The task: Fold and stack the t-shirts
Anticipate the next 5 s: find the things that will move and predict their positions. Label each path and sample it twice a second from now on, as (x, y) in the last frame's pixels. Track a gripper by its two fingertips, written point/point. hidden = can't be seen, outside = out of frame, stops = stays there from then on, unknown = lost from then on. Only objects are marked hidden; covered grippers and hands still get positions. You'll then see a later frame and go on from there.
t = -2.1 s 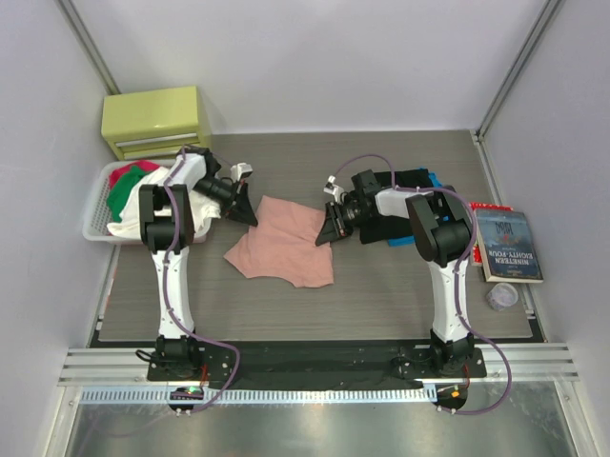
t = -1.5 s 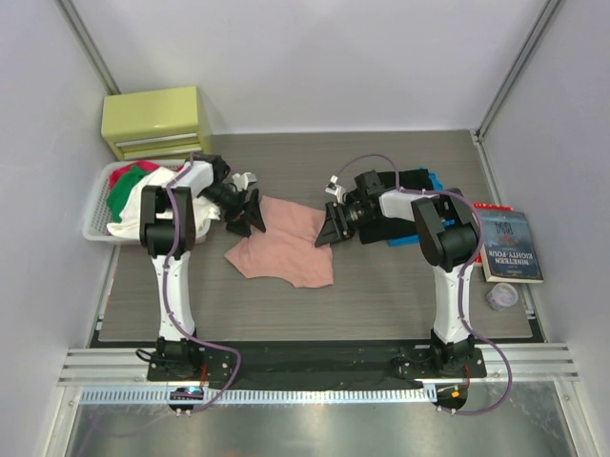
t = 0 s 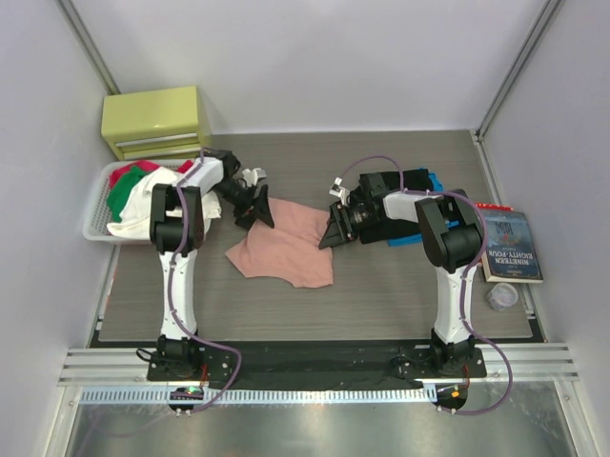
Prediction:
pink t-shirt: (285, 244) (295, 248) (295, 248) (294, 248) (292, 249) (295, 249) (299, 247) (304, 239) (310, 229) (320, 221) (330, 213)
robot's left gripper: (262, 232)/(275, 227) (273, 238)/(275, 236) (273, 238)/(274, 237) (273, 238)/(274, 238) (271, 239)/(271, 238) (272, 233)/(272, 233) (284, 236)/(284, 235) (285, 227)/(285, 227) (291, 223)/(292, 223) (293, 204)/(293, 204) (308, 201)/(308, 202)
robot's right gripper: (321, 247)/(327, 247) (327, 246)/(333, 246) (329, 245)/(336, 246) (326, 250)/(326, 250) (328, 251)/(328, 251) (329, 247)/(329, 247) (331, 245)/(331, 245) (331, 236)/(331, 236) (341, 222)/(341, 222) (350, 219)/(350, 219) (364, 211)/(364, 211)

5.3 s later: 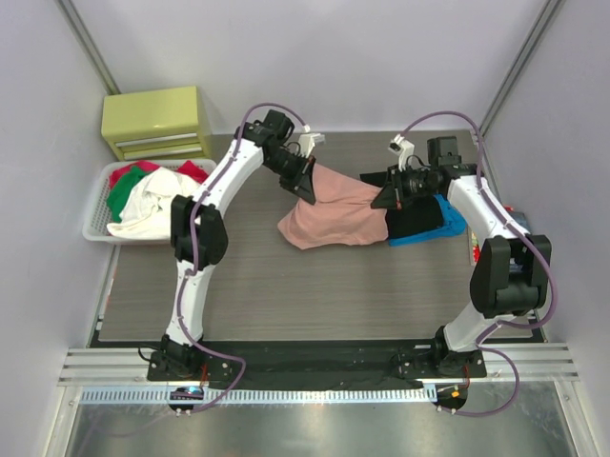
pink t-shirt: (335, 209) (338, 210) (344, 206) (354, 205) (361, 205) (373, 205) (384, 204) (386, 205) (389, 209) (393, 212) (394, 212)
robot's left gripper: (314, 201)/(314, 202) (317, 203)/(318, 204) (321, 197)/(321, 197) (331, 188)/(332, 188) (334, 201)/(334, 201) (354, 205)/(354, 205) (358, 199)/(358, 199) (361, 200)/(362, 200) (356, 205)/(357, 205) (314, 199)/(327, 204) (314, 211)/(325, 217)
robot's right gripper: (373, 205)/(373, 205) (377, 206)/(377, 206) (384, 203)/(384, 203) (400, 196)/(400, 196) (401, 203)/(401, 203) (420, 195)/(420, 195) (428, 196)/(428, 196) (432, 201)/(432, 201) (426, 210)/(426, 210) (435, 210)/(453, 212) (449, 188)/(470, 188)

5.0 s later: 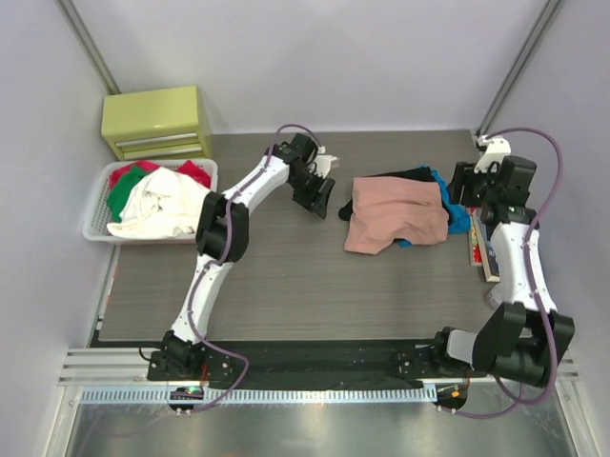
pink t-shirt: (394, 212) (394, 212) (394, 212) (395, 211) (396, 208) (394, 203) stops
robot's left gripper: (314, 211)/(325, 217) (282, 171)/(282, 172) (244, 166)/(244, 166) (240, 167)/(241, 167) (243, 170)/(243, 170) (246, 174)/(246, 174) (254, 182)/(254, 182) (242, 179)/(258, 185) (241, 180)/(258, 186) stops
robot's right gripper: (449, 188)/(470, 188) (425, 227)/(425, 227) (391, 215)/(391, 215) (388, 201)/(388, 201) (400, 190)/(400, 190) (404, 184)/(404, 184) (418, 156)/(418, 156) (422, 180)/(422, 180) (435, 187)/(435, 187) (458, 189)/(458, 189) (404, 206)/(404, 206)

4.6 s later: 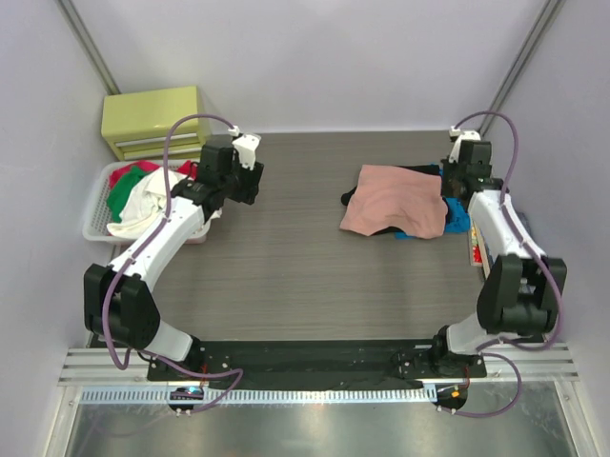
pink t-shirt: (395, 201) (393, 196) (391, 187) stops
black t-shirt: (396, 199) (396, 194) (395, 186) stops
robot's left gripper: (241, 183)/(257, 190) (241, 183)/(257, 190) (241, 184)/(258, 190) (245, 187)/(264, 195) (284, 176)/(300, 185) (283, 206)/(283, 206) (281, 201)/(281, 201) (281, 200)/(281, 200) (297, 187)/(307, 193) (314, 203)/(318, 194) (326, 183)/(325, 167)
robot's right gripper: (446, 187)/(446, 187) (400, 209)/(400, 209) (392, 195)/(392, 195) (398, 191)/(406, 190) (436, 184)/(437, 184) (403, 189)/(403, 189) (394, 192)/(394, 192) (395, 193)/(395, 193) (425, 176)/(440, 177) (420, 204)/(432, 210) (446, 204)/(457, 210)

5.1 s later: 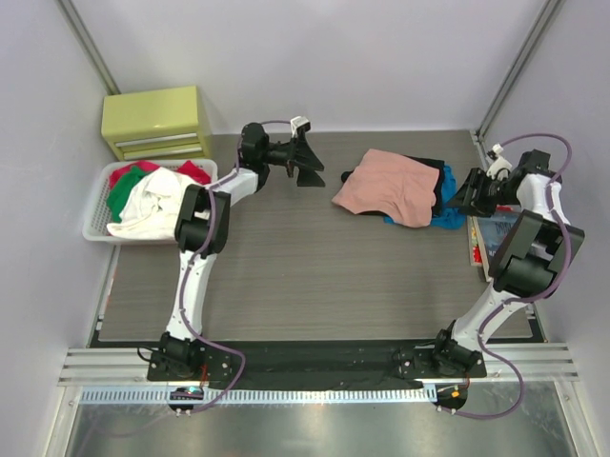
robot's left gripper: (326, 184)/(325, 168) (343, 194)/(341, 180) (338, 191)/(335, 177) (339, 193)/(338, 179) (287, 133)/(275, 136) (157, 114)/(160, 115) (63, 109)/(109, 97) (105, 173)/(146, 164) (118, 179)/(159, 176) stops
robot's right gripper: (446, 205)/(457, 211) (430, 205)/(443, 210) (423, 208)/(436, 211) (412, 206)/(427, 205) (407, 202)/(422, 200) (402, 197)/(417, 195) (408, 194)/(425, 190) (438, 187)/(466, 189) (430, 188)/(454, 190) (429, 183)/(452, 187) (422, 185)/(440, 190)

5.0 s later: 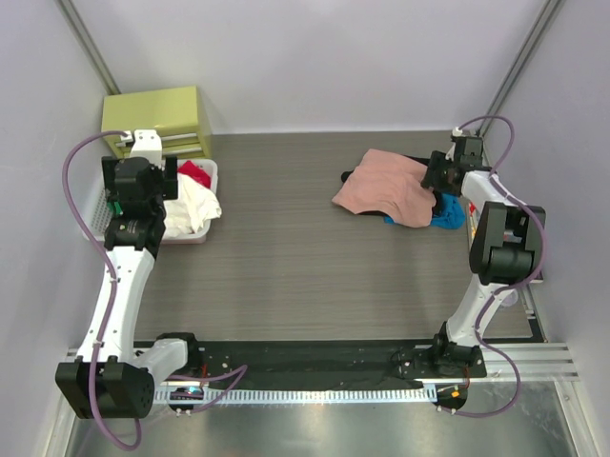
robot's left gripper: (118, 179)/(160, 177) (120, 181)/(161, 180) (121, 181)/(162, 180) (128, 184)/(169, 184) (154, 181)/(192, 186) (177, 183)/(213, 192) (178, 181)/(214, 190) (197, 182)/(230, 195) stops
robot's right gripper: (422, 185)/(440, 190) (424, 189)/(436, 193) (427, 192)/(427, 192) (421, 188)/(438, 193) (430, 191)/(447, 196) (419, 200)/(437, 204) (424, 188)/(443, 193) (429, 194)/(447, 200) (430, 197)/(431, 197) (435, 197)/(435, 197) (442, 198)/(443, 198)

